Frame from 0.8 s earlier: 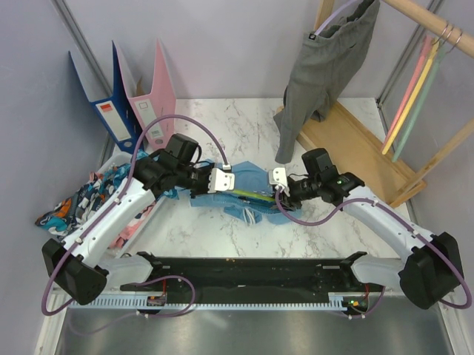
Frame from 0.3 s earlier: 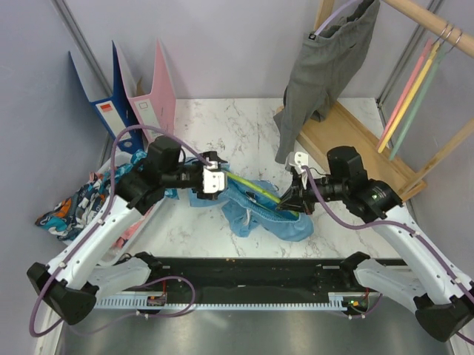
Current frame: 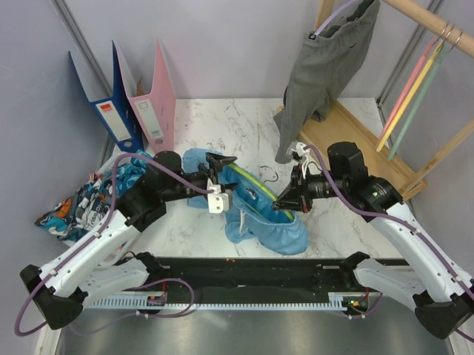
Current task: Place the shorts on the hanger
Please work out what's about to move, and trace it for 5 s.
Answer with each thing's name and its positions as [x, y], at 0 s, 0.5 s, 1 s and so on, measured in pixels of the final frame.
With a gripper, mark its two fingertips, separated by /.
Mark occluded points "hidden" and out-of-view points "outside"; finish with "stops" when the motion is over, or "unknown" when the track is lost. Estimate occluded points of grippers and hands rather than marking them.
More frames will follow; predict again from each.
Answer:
light blue shorts: [251, 205] [258, 202] [273, 223] [273, 217] [291, 199] [314, 168] [333, 126] [344, 87] [344, 85] [341, 85] [338, 85]
lime green hanger: [261, 191] [268, 186] [274, 190] [278, 185] [308, 158] [339, 112] [356, 60] [364, 29] [365, 23] stops
pink hanger: [407, 90] [405, 88] [404, 89] [404, 89] [409, 87] [413, 86] [413, 85] [409, 87] [404, 84] [401, 84] [401, 81]
yellow hanger: [410, 95] [407, 95] [409, 95] [408, 95] [413, 94] [416, 92] [417, 93] [415, 95] [409, 90] [407, 89] [406, 86]
mint green hanger: [418, 102] [415, 101] [417, 101] [417, 102] [419, 101] [421, 100] [422, 100] [421, 102] [415, 98] [413, 96] [412, 92]
robot's left gripper: [237, 159]/[238, 183] [267, 169]/[265, 188] [276, 178]/[276, 178] [280, 175]/[280, 176] [242, 122]/[258, 152] [234, 123]/[251, 153] [233, 125]/[249, 155] [230, 130]/[246, 160] [227, 133]/[243, 163] [227, 135]/[243, 164] [223, 133]/[239, 162]
robot's right gripper: [273, 204]/[273, 204] [278, 203]/[278, 203] [279, 212]/[282, 205] [281, 215]/[281, 215] [298, 185]/[298, 185] [323, 134]/[323, 134] [328, 70]/[328, 70] [340, 32]/[340, 32] [345, 23]/[345, 23] [339, 19]/[339, 19] [336, 3]/[341, 30]

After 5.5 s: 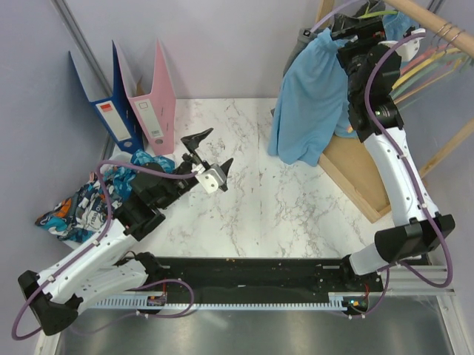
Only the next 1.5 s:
robot's left gripper: [213, 129]/[232, 157] [188, 132]/[210, 154] [146, 168]/[171, 183] unknown
robot's right gripper: [339, 16]/[349, 41] [280, 85]/[303, 80] [285, 206]/[297, 186] unknown

